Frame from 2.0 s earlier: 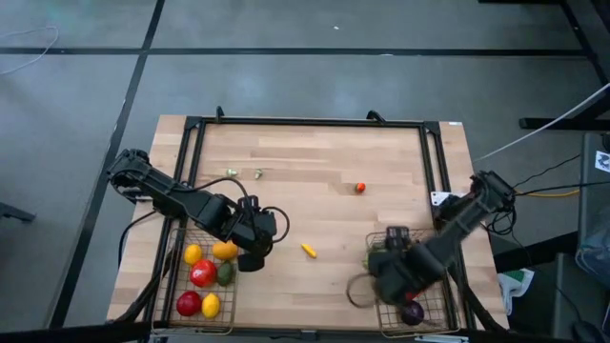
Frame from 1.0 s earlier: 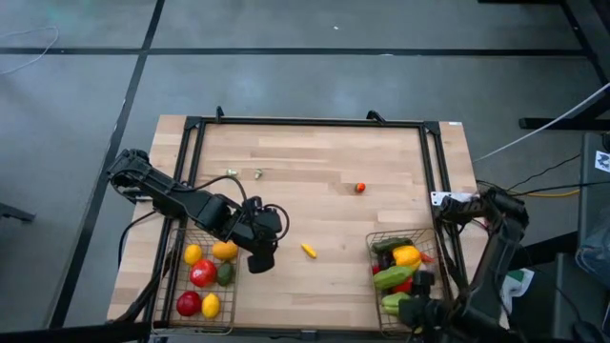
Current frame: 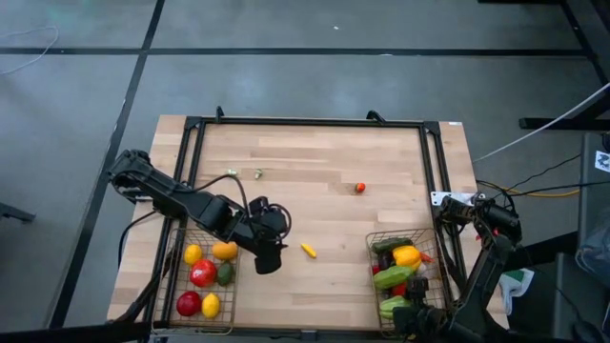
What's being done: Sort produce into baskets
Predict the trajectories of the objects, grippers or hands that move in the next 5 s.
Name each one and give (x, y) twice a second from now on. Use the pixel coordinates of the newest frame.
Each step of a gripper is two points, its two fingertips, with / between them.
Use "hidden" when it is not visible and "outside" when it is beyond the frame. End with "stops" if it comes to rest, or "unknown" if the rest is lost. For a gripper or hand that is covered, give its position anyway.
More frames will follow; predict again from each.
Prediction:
small green and white vegetable: hidden hidden hidden hidden hidden hidden hidden hidden (329, 248) (333, 257) (335, 264)
robot's left gripper: (283, 226)/(287, 246) (286, 221)/(291, 240) (274, 205)/(282, 221) (265, 203)/(275, 216) (259, 211)/(268, 224) (262, 213)/(270, 225) (264, 215)/(268, 220) (274, 225)/(277, 229) (317, 240)/(319, 245) (335, 257)/(335, 262) (336, 265)/(335, 270)
robot's right gripper: (404, 320)/(402, 297) (406, 322)/(404, 295) (416, 324)/(413, 296) (409, 308)/(408, 280) (396, 297)/(396, 269) (384, 283)/(383, 256) (377, 278)/(376, 252) (367, 289)/(366, 262) (354, 281)/(355, 254) (341, 276)/(344, 250) (333, 281)/(334, 256)

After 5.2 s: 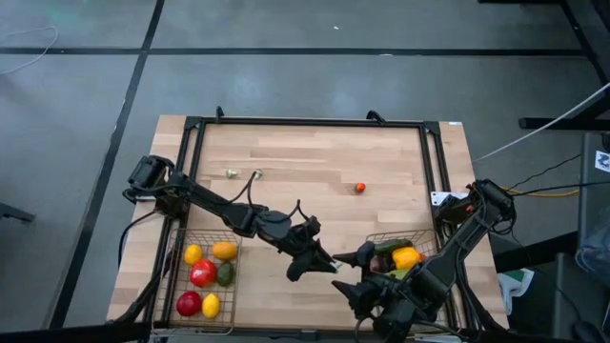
robot's left gripper: (336, 266)/(335, 271) (335, 268)/(334, 272) (334, 269)/(333, 274) (333, 263)/(332, 273) (327, 258)/(327, 269) (326, 256)/(325, 268) (323, 217)/(326, 227) (287, 181)/(293, 189) (263, 160)/(270, 168) (257, 164)/(266, 171) (250, 173)/(259, 179)
robot's right gripper: (332, 280)/(333, 255) (329, 275)/(329, 259) (330, 274)/(329, 263) (332, 278)/(331, 269) (373, 286)/(370, 276) (384, 289)/(381, 279) (389, 287)/(383, 271) (383, 285)/(377, 263) (377, 278)/(372, 256) (373, 269)/(369, 248) (372, 268)/(368, 247)

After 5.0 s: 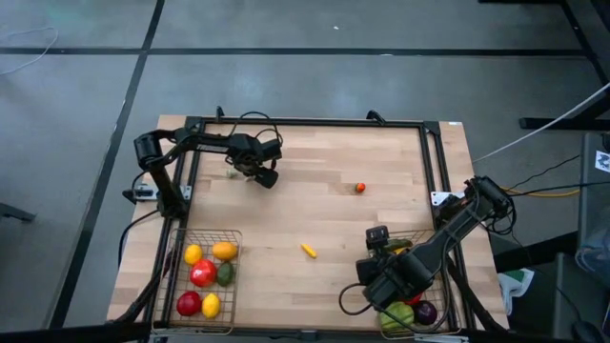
robot's left gripper: (250, 173)/(259, 179) (251, 176)/(258, 180) (252, 180)/(257, 183) (253, 181)/(257, 183) (251, 178)/(258, 184) (249, 181)/(256, 187) stops

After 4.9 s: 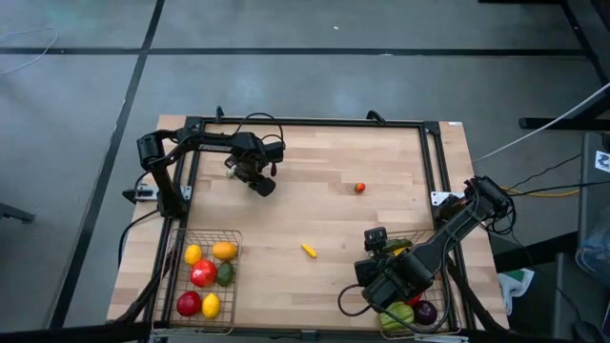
small green and white vegetable: hidden (239, 170) (262, 187) (299, 215) (336, 244) (335, 249) (336, 250) (338, 247) (342, 240) hidden hidden
robot's left gripper: (248, 184)/(253, 188) (250, 185)/(252, 187) (272, 192)/(274, 194) (329, 215)/(329, 217) (336, 242)/(335, 245) (335, 249)/(333, 252) (335, 248)/(333, 252) (336, 247)/(332, 254) (336, 239)/(332, 248) (323, 238)/(320, 247) (300, 213)/(298, 222)
robot's right gripper: (370, 270)/(365, 249) (370, 270)/(365, 249) (363, 261)/(360, 240) (349, 245)/(351, 225) (345, 250)/(345, 230) (335, 258)/(334, 238) (335, 255)/(334, 241) (335, 253)/(335, 242) (337, 255)/(336, 244) (343, 247)/(342, 235) (343, 229)/(342, 217)

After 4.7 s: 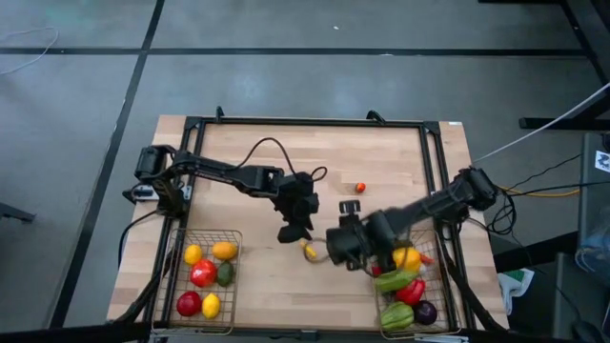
robot's left gripper: (314, 231)/(312, 240) (286, 203)/(284, 212) (261, 197)/(261, 206) (261, 198)/(262, 207) (261, 198)/(261, 207) (261, 196)/(262, 205) (261, 196)/(262, 205) (261, 196)/(262, 205) (261, 196)/(262, 205) (259, 194)/(261, 203) (258, 186)/(261, 195)
robot's right gripper: (341, 239)/(340, 227) (344, 224)/(343, 213) (345, 223)/(345, 213) (346, 228)/(345, 218) (347, 229)/(346, 219) (346, 229)/(345, 220) (346, 227)/(345, 221) (340, 234)/(339, 228) (382, 267)/(381, 260) (392, 281)/(389, 270) (388, 280)/(384, 262)

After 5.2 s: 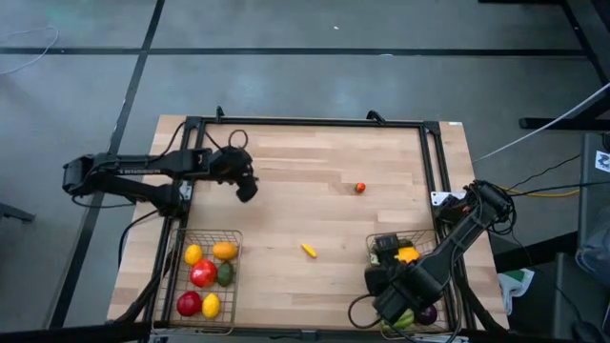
small green and white vegetable: hidden hidden hidden hidden hidden hidden hidden hidden hidden (301, 189) (306, 211)
robot's left gripper: (255, 173)/(259, 180) (223, 164)/(231, 168) (223, 168)/(232, 171) (226, 170)/(235, 174) (233, 164)/(241, 167) (232, 161)/(241, 163) (233, 160)/(239, 162) (236, 161)/(241, 163) (269, 169)/(273, 170) (298, 187)/(300, 189) (306, 212)/(306, 216)
robot's right gripper: (383, 275)/(379, 256) (374, 265)/(371, 246) (369, 259)/(367, 241) (369, 259)/(367, 241) (368, 260)/(366, 242) (368, 261)/(366, 242) (368, 261)/(366, 242) (368, 261)/(366, 242) (364, 260)/(363, 242) (348, 260)/(345, 242) (328, 235)/(328, 217)

